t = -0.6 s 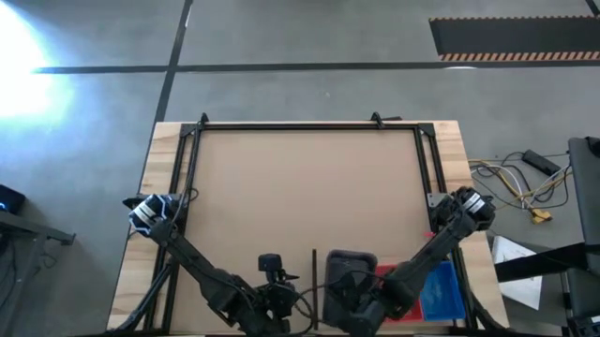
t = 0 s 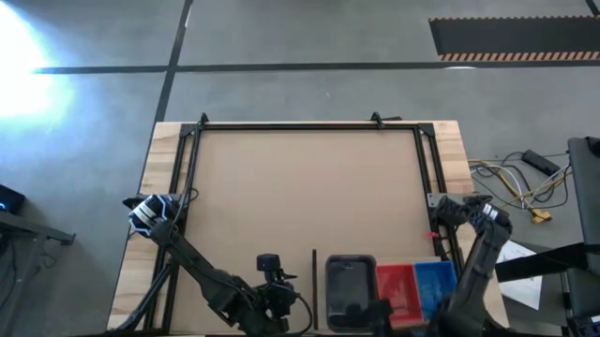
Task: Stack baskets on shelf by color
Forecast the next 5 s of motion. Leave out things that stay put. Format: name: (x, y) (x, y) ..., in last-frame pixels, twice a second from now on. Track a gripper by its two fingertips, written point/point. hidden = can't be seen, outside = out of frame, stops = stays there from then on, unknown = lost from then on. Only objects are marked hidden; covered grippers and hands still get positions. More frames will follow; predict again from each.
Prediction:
robot's left gripper: (297, 277)/(300, 292) (297, 276)/(300, 291) (297, 276)/(300, 291) (297, 275)/(299, 290) (287, 236)/(289, 246) (273, 174)/(273, 175) (245, 179)/(245, 179) (235, 188)/(235, 188) (240, 194)/(240, 194) stops
robot's right gripper: outside outside outside/(344, 335) (374, 306)/(374, 306) (386, 247)/(386, 247) (381, 205)/(381, 205) (390, 203)/(390, 203) (393, 204)/(393, 204) (385, 203)/(385, 203) (380, 189)/(380, 189) (378, 185)/(378, 185)

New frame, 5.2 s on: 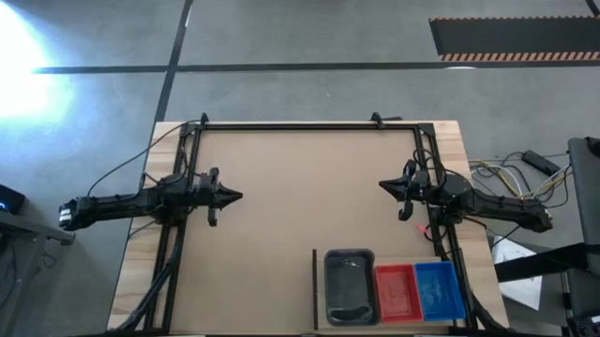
robot's right gripper: (378, 185)/(378, 185) (378, 185)/(378, 185) (380, 184)/(380, 184) (380, 184)/(380, 184) (380, 184)/(380, 184) (380, 184)/(380, 184) (380, 184)/(380, 184) (380, 192)/(380, 192) (380, 200)/(380, 200) stops

